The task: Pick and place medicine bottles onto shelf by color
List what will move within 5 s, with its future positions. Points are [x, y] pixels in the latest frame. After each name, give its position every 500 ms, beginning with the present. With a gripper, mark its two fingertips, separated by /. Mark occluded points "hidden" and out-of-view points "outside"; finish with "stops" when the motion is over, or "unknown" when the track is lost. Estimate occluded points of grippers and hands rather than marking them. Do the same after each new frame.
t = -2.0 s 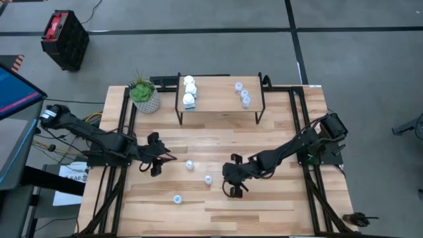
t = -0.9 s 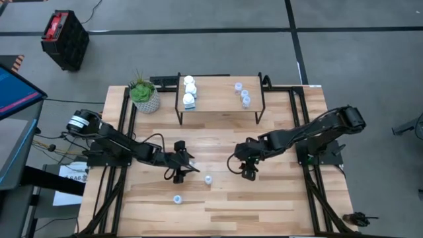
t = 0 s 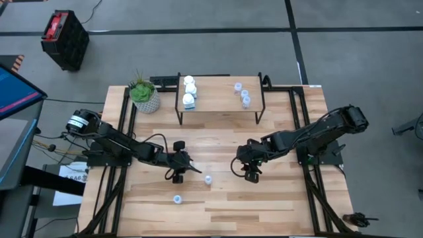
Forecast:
small white bottle with blue label: [190, 165] [210, 133] [216, 92] [218, 87] [216, 90] [216, 91] stops
robot's left gripper: [194, 162]/[194, 166] [213, 130]/[213, 135] [219, 87]/[220, 91] [218, 86]/[219, 90] [218, 87]/[218, 95] [219, 84]/[220, 92] [205, 109]/[204, 117] [179, 141]/[177, 150] [170, 174]/[169, 184] [171, 189]/[169, 198] [178, 194]/[175, 204]
robot's right gripper: [241, 170]/[242, 164] [244, 171]/[245, 165] [247, 176]/[247, 170] [249, 180]/[249, 174] stops

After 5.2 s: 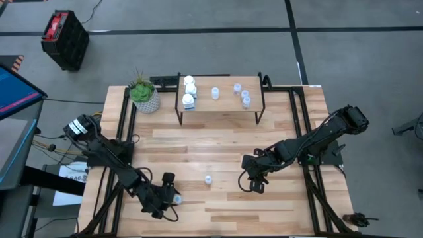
small white bottle with blue label: [178, 200] [178, 200] [195, 162] [211, 124] [216, 103] stops
robot's left gripper: [180, 196]/[178, 205] [184, 197]/[181, 206] [198, 160]/[197, 164] [217, 107]/[218, 112] [219, 97]/[220, 101] [217, 97]/[218, 101] [218, 95]/[219, 101] [218, 93]/[220, 100] [214, 104]/[214, 112] [187, 149]/[186, 157] [199, 172]/[197, 180]
robot's right gripper: [248, 180]/[249, 174] [250, 180]/[251, 174] [250, 180]/[251, 174] [251, 179]/[252, 174] [252, 179]/[253, 173] [252, 179]/[253, 173] [252, 179]/[253, 173] [252, 179]/[253, 173] [253, 179]/[254, 173] [259, 184]/[259, 178] [258, 185]/[259, 179]

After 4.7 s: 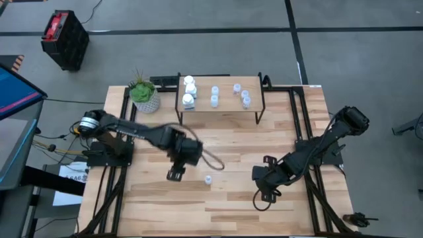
small white bottle with blue label: [208, 180] [208, 180] [208, 180] [208, 180] [208, 180] [209, 179] [213, 166] [223, 132] [218, 116] [216, 107] [215, 104]
robot's left gripper: [187, 162]/[184, 170] [199, 174]/[197, 182] [205, 175]/[203, 186] [212, 173]/[209, 185] [212, 174]/[210, 184] [213, 174]/[211, 182] [215, 176]/[215, 181] [227, 130]/[226, 135] [218, 108]/[218, 113] [218, 104]/[218, 108] [216, 98]/[217, 102]

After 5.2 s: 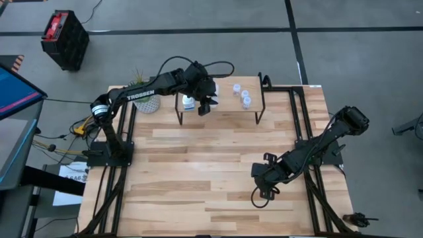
robot's left gripper: [216, 97]/[217, 102] [217, 97]/[217, 103] [217, 96]/[218, 103] [215, 92]/[215, 100] [184, 108]/[183, 113] [166, 118]/[166, 122] [170, 123]/[170, 126] [160, 126]/[160, 129] [163, 127]/[163, 130] [165, 130]/[165, 133] [165, 130]/[165, 133]
robot's right gripper: [259, 183]/[260, 177] [259, 183]/[260, 177] [259, 183]/[260, 177] [257, 180]/[257, 174] [251, 168]/[250, 161] [255, 166]/[253, 159] [279, 161]/[274, 154] [283, 155]/[279, 148] [277, 158]/[274, 151] [273, 159]/[270, 153] [267, 156]/[265, 149]

